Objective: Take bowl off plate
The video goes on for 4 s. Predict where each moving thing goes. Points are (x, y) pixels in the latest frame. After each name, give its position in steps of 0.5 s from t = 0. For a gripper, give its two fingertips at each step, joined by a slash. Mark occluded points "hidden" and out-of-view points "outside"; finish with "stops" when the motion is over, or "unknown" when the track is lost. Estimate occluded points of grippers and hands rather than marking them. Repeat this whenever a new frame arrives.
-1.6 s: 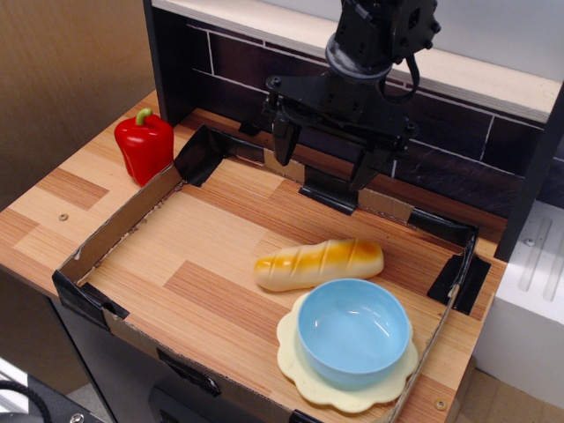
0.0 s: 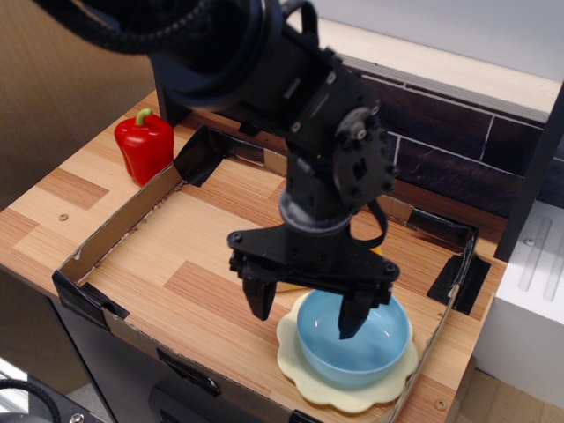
light blue bowl: (353, 333) (354, 331) (354, 329) (325, 295) (275, 240) (233, 195) (222, 191) (216, 191) (216, 191)
black robot gripper: (262, 319)/(345, 338) (275, 320)/(329, 332) (287, 320)/(314, 326) (265, 290)/(280, 292) (220, 239)/(234, 239) (181, 198)/(195, 197) (171, 198)/(186, 197) (143, 186)/(199, 180) (135, 169)/(212, 160)

